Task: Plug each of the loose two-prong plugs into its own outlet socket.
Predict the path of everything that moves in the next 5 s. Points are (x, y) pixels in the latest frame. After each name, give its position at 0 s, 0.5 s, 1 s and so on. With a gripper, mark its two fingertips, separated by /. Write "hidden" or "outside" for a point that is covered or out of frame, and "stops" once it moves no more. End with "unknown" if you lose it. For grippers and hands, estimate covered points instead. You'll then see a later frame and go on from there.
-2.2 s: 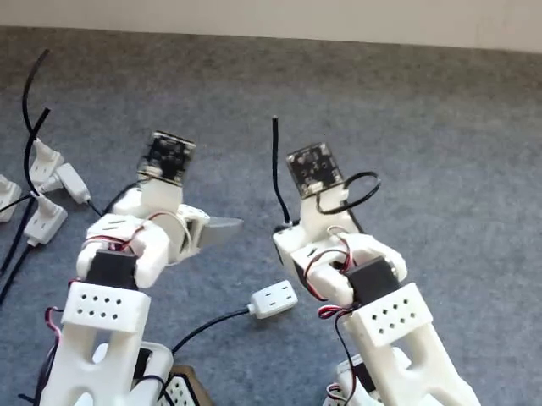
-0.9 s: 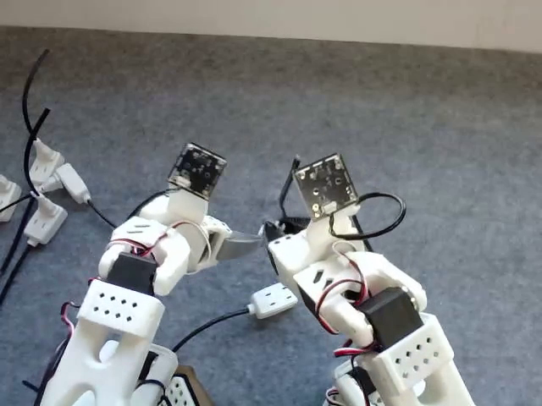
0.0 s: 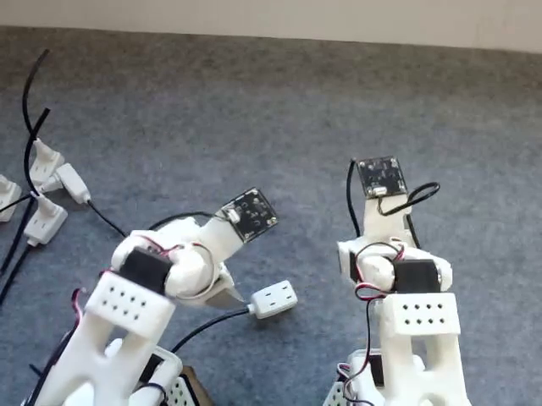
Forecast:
white outlet socket with black cord: (274, 299) (274, 299) (273, 284) (272, 257) (272, 236) stops
left gripper: (245, 303)/(227, 245) (256, 319)/(257, 267) (263, 312)/(268, 263) (263, 286)/(268, 240) (260, 254)/(263, 210) (232, 210)/(217, 165) (157, 212)/(95, 179) (140, 216)/(68, 187) stops
right gripper: (357, 249)/(374, 247) (366, 255)/(383, 253) (371, 256)/(388, 255) (370, 257)/(387, 255) (369, 257)/(386, 255) (361, 248)/(378, 246) (332, 204)/(349, 202) (296, 193)/(312, 191) (290, 211)/(307, 209) (296, 211)/(313, 209) (289, 218)/(306, 216)

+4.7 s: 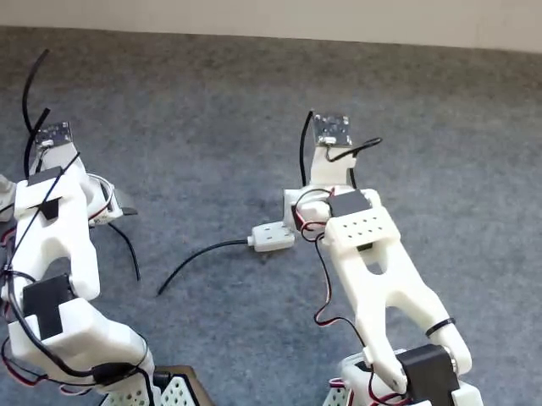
white outlet socket with black cord: (272, 236) (268, 241) (268, 244) (268, 247) (268, 250) (263, 240) (259, 231) (259, 236) (260, 257) stops
white two-prong plug with black cord: hidden hidden hidden hidden (290, 237) (288, 221) (285, 209) (284, 212) (283, 215) hidden hidden
left gripper: (138, 212)/(66, 186) (138, 212)/(66, 186) (138, 212)/(66, 186) (139, 212)/(67, 186) (139, 212)/(67, 186) (140, 212)/(68, 186) (141, 212)/(69, 186) (142, 214)/(70, 186) (145, 215)/(77, 187) (164, 216)/(105, 185) (232, 230)/(187, 192)
right gripper: (297, 213)/(314, 211) (283, 222)/(300, 219) (283, 227)/(300, 224) (283, 232)/(300, 229) (284, 237)/(300, 233) (281, 220)/(297, 217) (278, 208)/(294, 205) (276, 211)/(292, 207) (279, 214)/(296, 211) (292, 230)/(309, 225) (282, 231)/(298, 226)

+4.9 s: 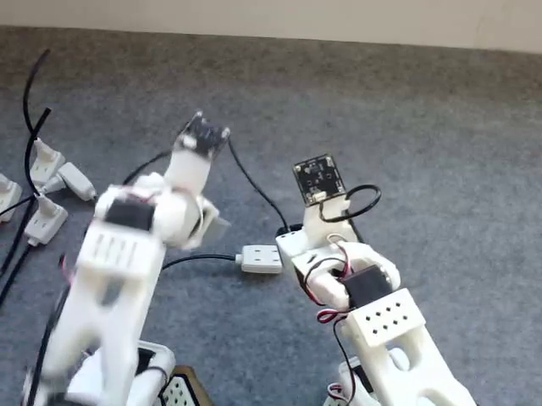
white two-prong plug with black cord: hidden hidden hidden hidden hidden hidden hidden (340, 279) (343, 286) (345, 294) (346, 292)
left gripper: (229, 225)/(185, 188) (240, 249)/(199, 208) (250, 273)/(213, 229) (254, 270)/(215, 229) (254, 249)/(209, 216) (252, 249)/(199, 216) (249, 257)/(187, 222) (241, 251)/(174, 218) (238, 246)/(173, 216) stops
right gripper: (279, 232)/(296, 227) (293, 227)/(310, 223) (308, 223)/(325, 219) (310, 221)/(327, 218) (305, 222)/(322, 218) (294, 217)/(311, 213) (281, 210)/(297, 206) (310, 247)/(326, 242) (332, 277)/(348, 271) (335, 286)/(351, 280) (336, 289)/(353, 284)

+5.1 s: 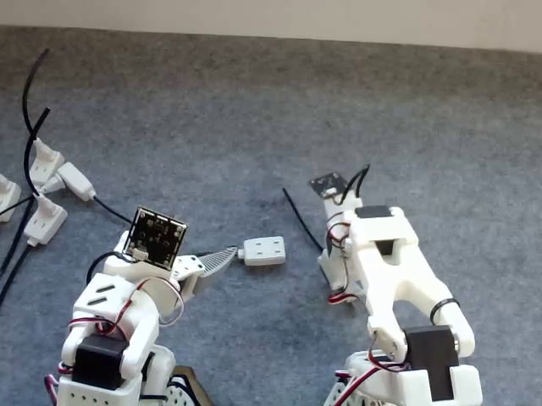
white two-prong plug with black cord: (346, 292) (325, 262) (305, 233) (265, 201) (251, 210) (254, 219) hidden hidden (285, 235) (282, 240) (278, 240)
left gripper: (238, 247)/(174, 217) (239, 249)/(173, 216) (240, 250)/(173, 215) (245, 247)/(181, 209) (246, 247)/(188, 207) (244, 230)/(182, 195) (227, 213)/(159, 188) (215, 208)/(146, 187) stops
right gripper: (336, 290)/(353, 284) (315, 258)/(332, 252) (293, 225)/(310, 220) (252, 193)/(270, 189) (237, 200)/(256, 196) (246, 215)/(263, 209) (264, 227)/(280, 222) (274, 231)/(290, 227) (276, 233)/(293, 230) (273, 238)/(290, 235) (269, 237)/(286, 233)

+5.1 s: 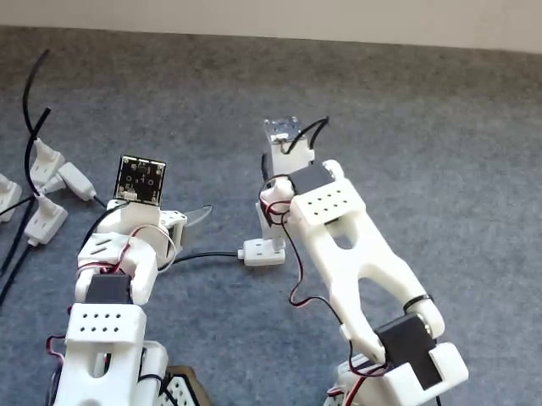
white outlet socket with black cord: (263, 251) (263, 252) (263, 254) (263, 261) (264, 261) (268, 263) (268, 263) (269, 263) (272, 264) (267, 221) (214, 189)
white two-prong plug with black cord: (278, 239) (277, 242) (276, 244) (276, 253) (279, 254) (284, 258) (285, 258) (294, 257) (302, 257) (292, 220) (236, 175)
left gripper: (213, 206)/(142, 188) (213, 206)/(143, 188) (213, 206)/(143, 188) (213, 207)/(143, 188) (213, 211)/(144, 191) (215, 215)/(147, 192) (228, 235)/(173, 203) (258, 270)/(243, 234) (268, 286)/(271, 251) (241, 220)/(246, 201) (100, 184)/(91, 169)
right gripper: (268, 236)/(285, 233) (268, 238)/(285, 235) (267, 240)/(284, 236) (266, 252)/(295, 247) (270, 251)/(309, 240) (296, 234)/(344, 222) (363, 206)/(410, 207) (355, 229)/(388, 228) (351, 238)/(379, 237) stops

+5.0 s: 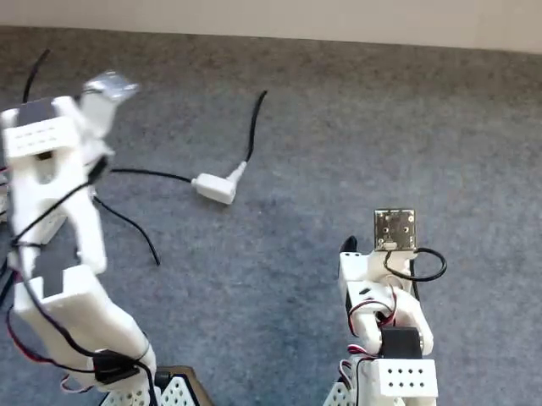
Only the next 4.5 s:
white outlet socket with black cord: (214, 189) (214, 189) (214, 189) (182, 198) (141, 210) (101, 222) stops
white two-prong plug with black cord: (236, 175) (236, 175) (236, 175) hidden hidden hidden hidden hidden (102, 201) (102, 201)
left gripper: (100, 184)/(91, 169) (158, 189)/(146, 168) (215, 194)/(201, 166) (193, 206)/(177, 178) (151, 220)/(133, 194) (108, 234)/(90, 210) (118, 233)/(103, 216) (128, 231)/(117, 222) (141, 238)/(133, 234) (153, 246)/(146, 243)
right gripper: (351, 238)/(379, 237) (351, 238)/(379, 237) (351, 238)/(379, 237) (351, 238)/(379, 237) (351, 238)/(379, 237) (351, 238)/(379, 237) (351, 245)/(373, 244) (351, 252)/(367, 251) (348, 266)/(357, 265) (346, 271)/(354, 270)

